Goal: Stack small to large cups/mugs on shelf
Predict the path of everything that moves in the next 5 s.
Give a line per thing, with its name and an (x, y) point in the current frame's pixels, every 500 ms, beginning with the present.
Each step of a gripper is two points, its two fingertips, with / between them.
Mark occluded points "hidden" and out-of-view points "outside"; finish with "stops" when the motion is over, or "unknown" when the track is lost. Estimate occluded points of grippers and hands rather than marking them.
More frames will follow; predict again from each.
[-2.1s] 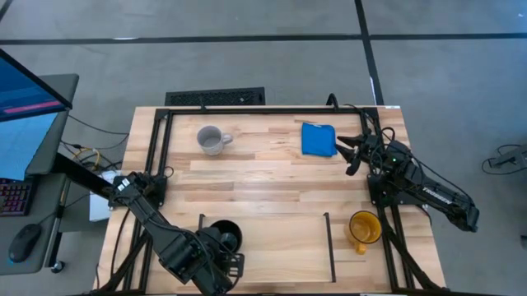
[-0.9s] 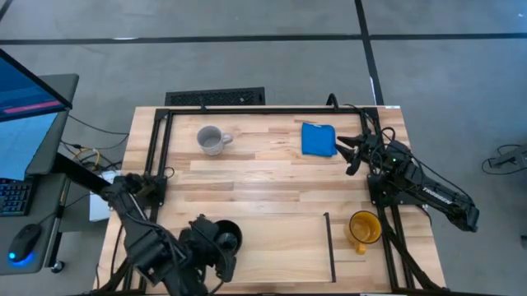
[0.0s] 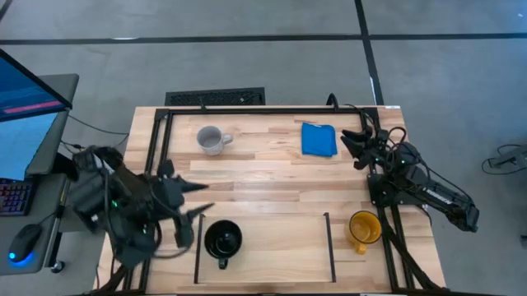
robot's left gripper: (209, 186)/(214, 202) (183, 145)/(190, 155) (176, 137)/(182, 145) (176, 137)/(182, 146) (182, 143)/(187, 152) (194, 144)/(198, 153) (204, 137)/(209, 144) (201, 130)/(207, 135) (199, 129)/(206, 131) (196, 126)/(204, 127) (196, 126)/(204, 127)

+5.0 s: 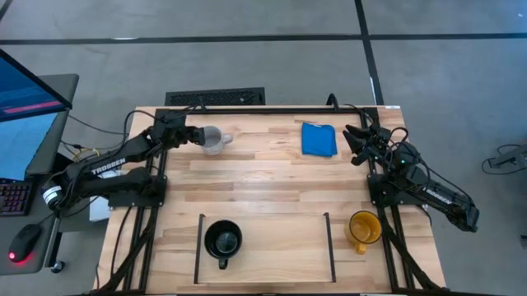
light gray mug: (212, 141) (212, 141) (214, 141) (217, 143) (227, 150) (239, 158) (245, 166) (249, 173) stops
robot's left gripper: (196, 126)/(204, 127) (193, 133)/(201, 134) (195, 139)/(203, 140) (203, 139)/(209, 140) (217, 142)/(218, 142) (232, 145)/(232, 146) (243, 154)/(243, 154) (246, 162)/(247, 162) (247, 164)/(248, 166) (246, 160)/(247, 162) (249, 158)/(249, 161)

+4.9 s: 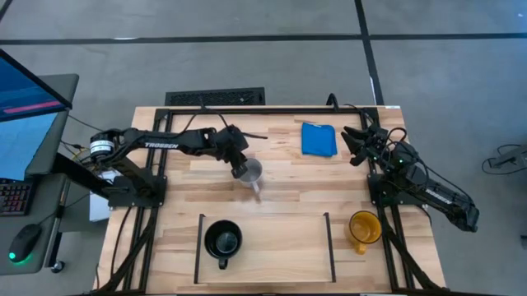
robot's left gripper: (247, 157)/(247, 160) (252, 161)/(252, 163) (252, 158)/(253, 160) (262, 161)/(262, 168) (265, 180)/(265, 187) (274, 182)/(277, 190) (265, 195)/(270, 201) (250, 191)/(258, 194) (256, 195)/(265, 197) (250, 196)/(259, 197) (245, 187)/(255, 188)

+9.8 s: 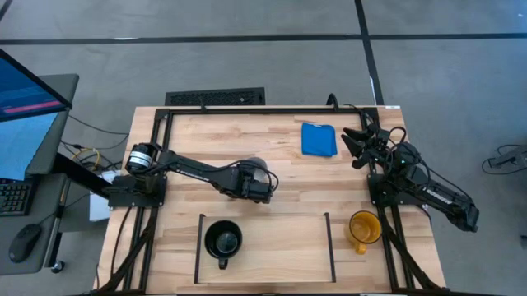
light gray mug: (254, 172) (254, 172) (254, 172) (254, 172) (254, 164) (259, 162) (267, 178) (275, 201) (282, 224) (283, 234) (281, 234)
robot's left gripper: (249, 184)/(252, 185) (249, 184)/(252, 185) (249, 184)/(252, 185) (249, 184)/(252, 185) (247, 177)/(250, 178) (250, 170)/(252, 171) (261, 194)/(264, 195) (270, 223)/(273, 225) (274, 242)/(276, 245) (267, 240)/(269, 243) (265, 244)/(267, 247)

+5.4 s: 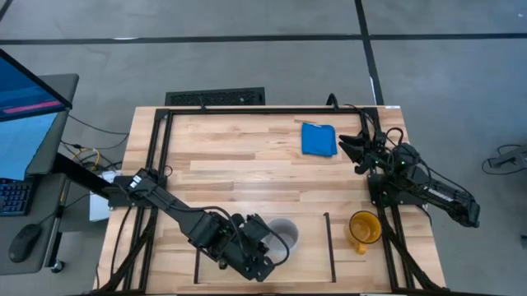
robot's left gripper: (265, 246)/(267, 249) (264, 247)/(267, 250) (264, 248)/(267, 252) (262, 251)/(265, 256) (267, 258)/(270, 261) (266, 250)/(271, 256) (268, 211)/(273, 219) (269, 175)/(273, 183) (237, 156)/(242, 163) (213, 160)/(215, 167) (203, 168)/(203, 175)
robot's right gripper: (339, 143)/(340, 136) (339, 143)/(340, 136) (339, 143)/(340, 136) (339, 143)/(340, 136) (339, 143)/(340, 136) (340, 142)/(340, 136) (349, 156)/(345, 147) (361, 157)/(355, 147) (345, 153)/(341, 144) (341, 142)/(337, 132) (340, 141)/(337, 131)

